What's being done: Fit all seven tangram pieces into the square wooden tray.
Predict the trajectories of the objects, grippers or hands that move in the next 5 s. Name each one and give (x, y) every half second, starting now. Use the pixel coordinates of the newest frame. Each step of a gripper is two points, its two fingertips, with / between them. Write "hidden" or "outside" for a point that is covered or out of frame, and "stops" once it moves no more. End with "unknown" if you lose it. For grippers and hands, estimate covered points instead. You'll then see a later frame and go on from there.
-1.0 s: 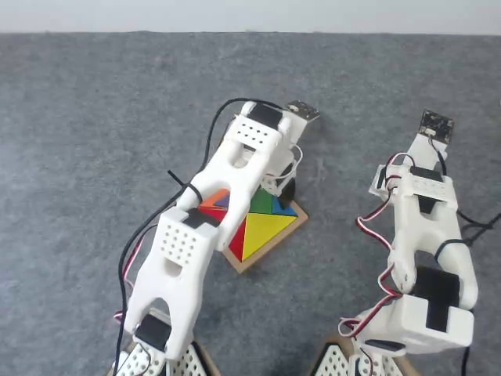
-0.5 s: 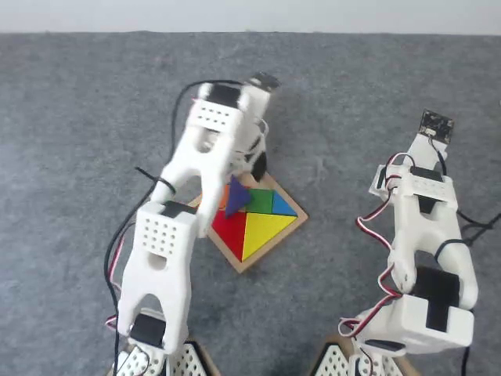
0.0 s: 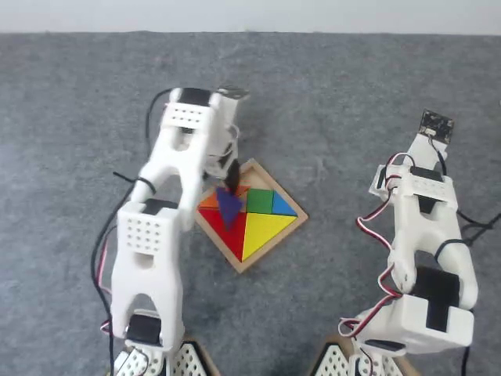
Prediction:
purple triangle piece: (229, 206) (227, 209) (227, 210) (239, 205) (245, 193) (254, 174) (257, 169) (259, 171) (262, 169) (262, 164) (262, 160)
square wooden tray: (247, 214) (247, 214) (247, 214) (247, 214) (250, 207) (256, 192) stops
red triangle piece: (229, 227) (229, 227) (229, 227) (229, 227) (231, 221) (237, 204) stops
yellow triangle piece: (262, 230) (262, 230) (262, 230) (262, 230) (264, 224) (270, 209) stops
green square piece: (260, 201) (260, 201) (260, 201) (260, 201) (263, 195) (270, 181) stops
blue triangle piece: (281, 207) (281, 207) (281, 207) (281, 207) (285, 201) (291, 188) stops
orange parallelogram piece: (224, 197) (224, 197) (224, 197) (224, 197) (226, 191) (233, 175) stops
tan triangle piece: (240, 203) (240, 203) (240, 203) (240, 203) (242, 197) (249, 182) stops
left gripper: (225, 192)/(233, 194) (208, 199)/(215, 202) (206, 216)/(213, 219) (222, 215)/(228, 218) (232, 203)/(238, 206) (242, 185)/(248, 189) (256, 183)/(262, 186) (265, 182)/(271, 185) (260, 179)/(266, 182) (250, 173)/(257, 177) (250, 167)/(256, 170)

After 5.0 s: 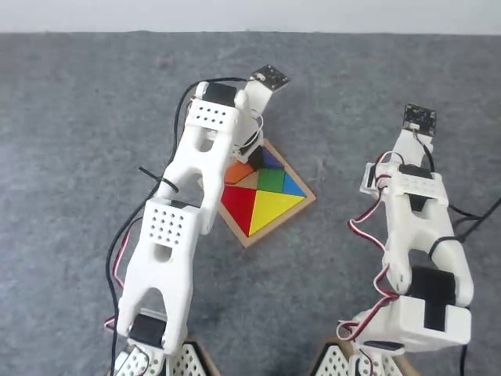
purple triangle piece: (261, 160) (261, 147) (261, 157) stops
left gripper: (250, 167)/(256, 170) (253, 147)/(260, 150) (251, 147)/(258, 150) (242, 119)/(249, 121) (218, 132)/(226, 134) (174, 208)/(182, 210) (160, 227)/(168, 228) (157, 215)/(165, 215) (157, 219)/(165, 220) stops
right gripper: (391, 201)/(384, 198) (391, 201)/(384, 198) (391, 201)/(384, 198) (391, 201)/(385, 199) (390, 210)/(383, 208) (387, 232)/(379, 230) (386, 227)/(378, 226) (389, 252)/(381, 251) stops

